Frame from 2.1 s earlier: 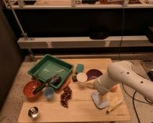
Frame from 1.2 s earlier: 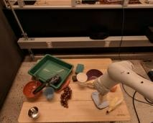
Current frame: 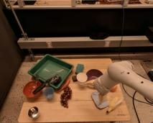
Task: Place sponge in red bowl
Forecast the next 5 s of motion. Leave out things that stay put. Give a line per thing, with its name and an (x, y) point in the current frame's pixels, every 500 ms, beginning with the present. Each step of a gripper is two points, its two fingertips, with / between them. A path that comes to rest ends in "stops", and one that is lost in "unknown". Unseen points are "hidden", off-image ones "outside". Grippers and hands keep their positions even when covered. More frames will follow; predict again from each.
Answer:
robot's right gripper: (97, 102)/(83, 86) (98, 100)/(84, 85) (99, 85)/(82, 77) (100, 83)/(82, 76) (100, 74)/(82, 73) (99, 72)/(82, 72) (97, 63)/(81, 63) (93, 60)/(79, 60) (89, 61)/(75, 60) (88, 62)/(74, 61) (87, 63)/(73, 62)

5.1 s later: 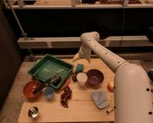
robot's right gripper: (87, 63)/(73, 63) (86, 64)/(73, 64) (86, 65)/(72, 64) (85, 66)/(72, 65) (86, 66)/(73, 65) stops

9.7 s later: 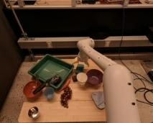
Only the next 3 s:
robot's right gripper: (86, 67)/(73, 66) (86, 67)/(73, 66) (86, 67)/(73, 66) (86, 67)/(73, 66) (86, 67)/(73, 66) (86, 67)/(73, 66) (84, 64)/(71, 63)

